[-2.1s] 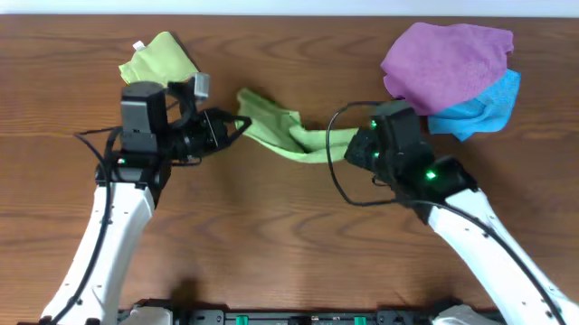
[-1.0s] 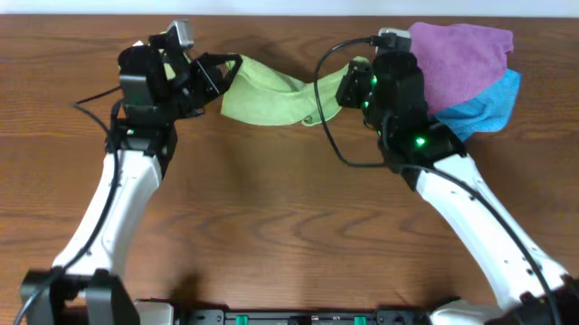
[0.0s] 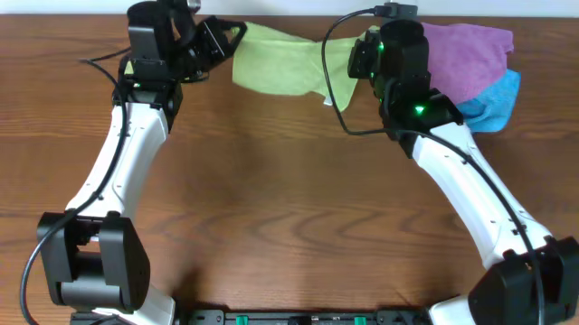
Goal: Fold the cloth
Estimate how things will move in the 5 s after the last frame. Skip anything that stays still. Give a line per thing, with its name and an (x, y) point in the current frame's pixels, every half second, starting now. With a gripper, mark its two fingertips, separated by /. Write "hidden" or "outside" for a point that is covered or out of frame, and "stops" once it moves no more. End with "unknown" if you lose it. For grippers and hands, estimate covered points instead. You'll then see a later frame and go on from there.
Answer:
green cloth: (295, 64) (297, 94) (293, 120) (290, 137) (291, 158) (293, 169) (294, 162) (295, 151) (295, 147) (296, 143) (296, 141)
robot's left gripper: (243, 32)/(243, 32) (239, 75)/(239, 74) (239, 127)/(239, 127) (235, 153)/(236, 153) (236, 196)/(237, 196) (240, 212)/(240, 212) (245, 178)/(245, 178) (245, 143)/(246, 143) (242, 127)/(243, 127) (238, 116)/(239, 116) (240, 116)/(240, 115)
robot's right gripper: (368, 34)/(368, 34) (360, 73)/(360, 73) (342, 122)/(342, 122) (342, 153)/(342, 153) (342, 196)/(342, 196) (340, 209)/(340, 209) (343, 173)/(343, 173) (353, 144)/(353, 144) (349, 130)/(349, 130) (354, 122)/(354, 122) (351, 124)/(351, 124)

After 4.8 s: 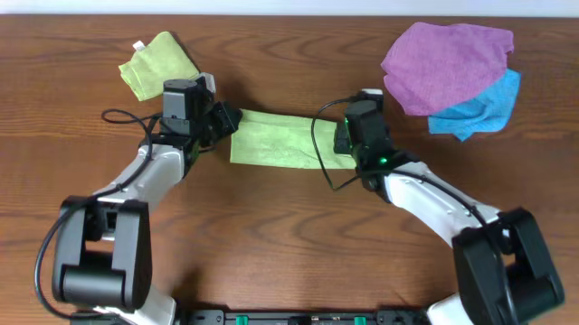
robot's left gripper: (239, 113)/(239, 113) (241, 118)/(241, 118) (241, 121)/(241, 121) (235, 126)/(242, 122) (225, 128)/(247, 118) (210, 120)/(237, 107) (224, 111)/(248, 99) (254, 124)/(262, 120) (247, 128)/(253, 124) (246, 133)/(252, 129) (246, 133)/(252, 130)
robot's right gripper: (351, 124)/(351, 124) (351, 128)/(351, 128) (350, 129)/(350, 129) (346, 130)/(360, 130) (345, 134)/(365, 135) (351, 132)/(376, 133) (354, 135)/(383, 143) (341, 147)/(367, 168) (340, 151)/(364, 174) (337, 151)/(360, 174) (333, 150)/(355, 172)

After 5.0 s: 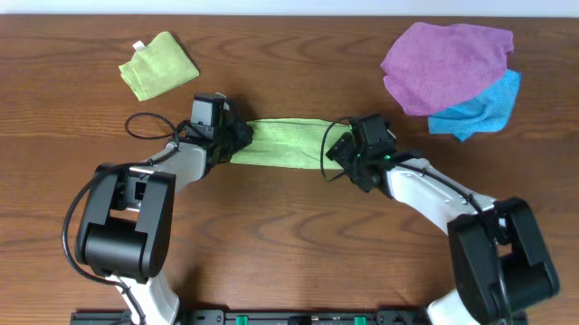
green cloth: (297, 144) (296, 142) (295, 139) (295, 136) (295, 136) (289, 137) (281, 140) (273, 143) (271, 142) (263, 141) (253, 142)
robot's left gripper: (246, 133)/(252, 130) (246, 133)/(252, 130) (246, 135)/(252, 131) (246, 136)/(252, 132) (246, 136)/(252, 133) (247, 137)/(251, 134) (249, 137)/(252, 135) (239, 128)/(239, 128) (228, 122)/(228, 121) (207, 119)/(208, 119) (202, 120)/(202, 119)
robot's right gripper: (333, 150)/(355, 172) (334, 141)/(355, 163) (335, 132)/(355, 153) (336, 124)/(355, 143) (340, 131)/(342, 132) (338, 126)/(338, 126) (321, 119)/(321, 119) (297, 129)/(297, 129) (293, 125)/(293, 125) (282, 121)/(282, 121) (260, 123)/(260, 123)

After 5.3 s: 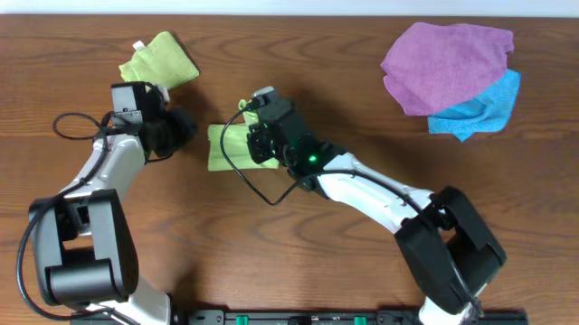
green cloth: (247, 144) (235, 146) (227, 148) (225, 148) stops
robot's left gripper: (195, 126)/(195, 126) (183, 133)/(183, 133) (179, 138)/(179, 137) (178, 138)/(179, 138) (177, 138)/(178, 138) (154, 139)/(155, 139) (138, 137)/(157, 121) (145, 145)/(170, 121) (161, 155)/(185, 131) (168, 165)/(191, 140) (180, 176)/(201, 152)
robot's right gripper: (250, 128)/(250, 128) (237, 130)/(237, 130) (222, 137)/(222, 137) (209, 152)/(209, 152) (199, 164)/(214, 152) (193, 178)/(211, 162) (206, 154)/(244, 125) (285, 146)/(329, 127) (343, 202)/(388, 188) (375, 221)/(420, 219) (376, 221)/(422, 219)

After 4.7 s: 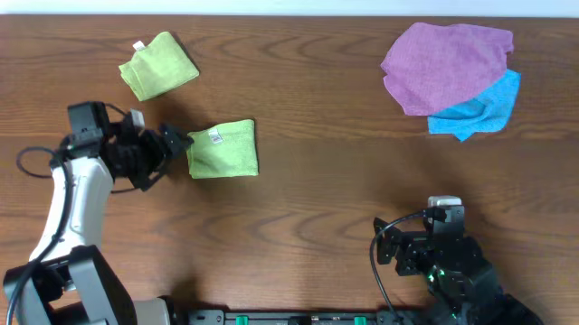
green cloth: (223, 150) (223, 150) (223, 150) (227, 148) (237, 137) (199, 77) (172, 37) (162, 24) (157, 44) (158, 50) (158, 56)
robot's left gripper: (169, 167)/(193, 143) (190, 175)/(212, 151) (190, 180)/(211, 153) (206, 163)/(221, 141) (223, 140)/(223, 140) (197, 52)/(198, 52) (159, 36)/(160, 35) (153, 22)/(154, 21) (144, 43)/(144, 42) (146, 55)/(147, 55) (140, 66)/(145, 62)

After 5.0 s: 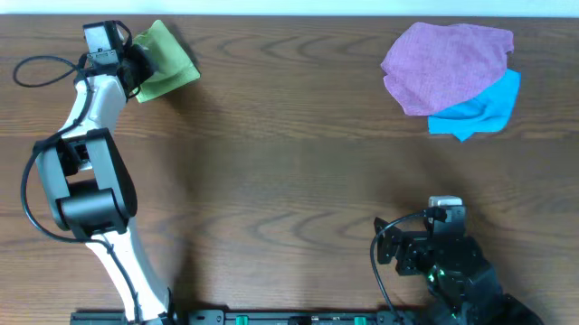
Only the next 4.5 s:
robot's left gripper: (140, 66)/(145, 62) (110, 84)/(139, 61) (102, 83)/(133, 59) (109, 72)/(145, 49) (128, 88)/(165, 66) (117, 99)/(162, 82) (117, 141)/(166, 130) (138, 204)/(183, 197) (147, 223)/(191, 222) (151, 228)/(195, 233)

